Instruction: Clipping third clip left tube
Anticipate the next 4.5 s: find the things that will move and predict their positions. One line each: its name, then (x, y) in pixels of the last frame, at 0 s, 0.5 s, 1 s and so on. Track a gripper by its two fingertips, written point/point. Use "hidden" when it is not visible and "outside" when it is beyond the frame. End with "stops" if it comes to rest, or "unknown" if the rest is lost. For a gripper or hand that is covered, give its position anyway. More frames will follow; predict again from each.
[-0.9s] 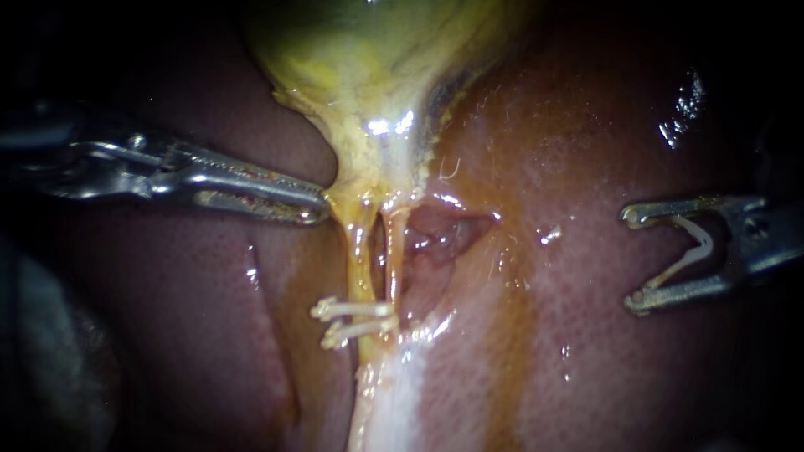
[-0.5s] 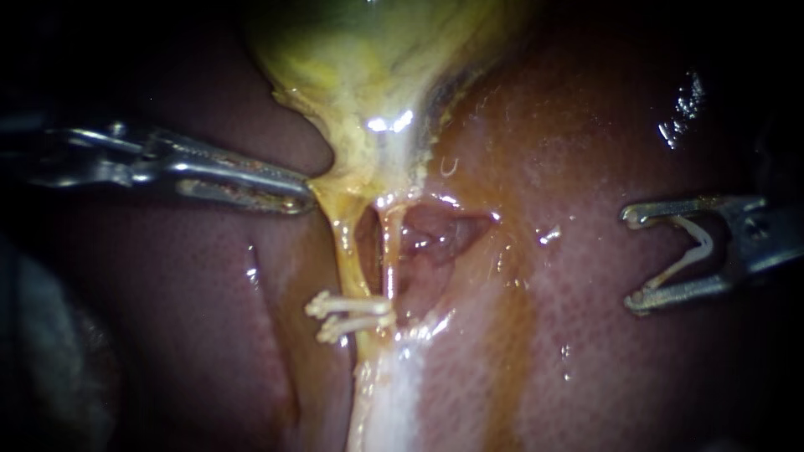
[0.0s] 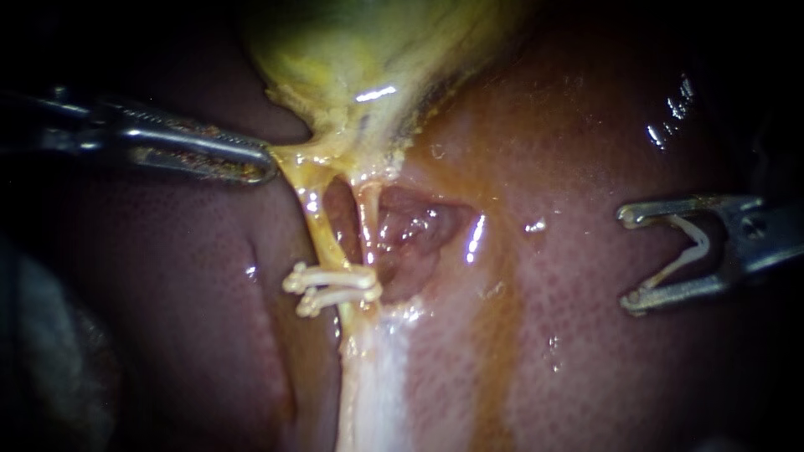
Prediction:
white surgical clip: (671, 254) (543, 289) (400, 255) (386, 234) (361, 241) (339, 221) (318, 201) (305, 190) (302, 184) (305, 178)
yellowish duct: (327, 244) (327, 244) (327, 244) (327, 244) (327, 244) (328, 235) (329, 226) (329, 221) stops
left gripper: (275, 154)/(273, 172) (275, 154)/(273, 172) (276, 154)/(274, 172) (278, 154)/(275, 172) (278, 154)/(275, 172) (281, 155)/(278, 174) (285, 156)/(281, 176) stops
right gripper: (619, 215)/(623, 304) (486, 249)/(486, 343) (349, 218)/(339, 309) (348, 206)/(314, 279) (330, 212)/(291, 281) (301, 195)/(270, 258) (272, 177)/(249, 235) (253, 171)/(236, 222) (248, 178)/(243, 199) (249, 176)/(249, 188)

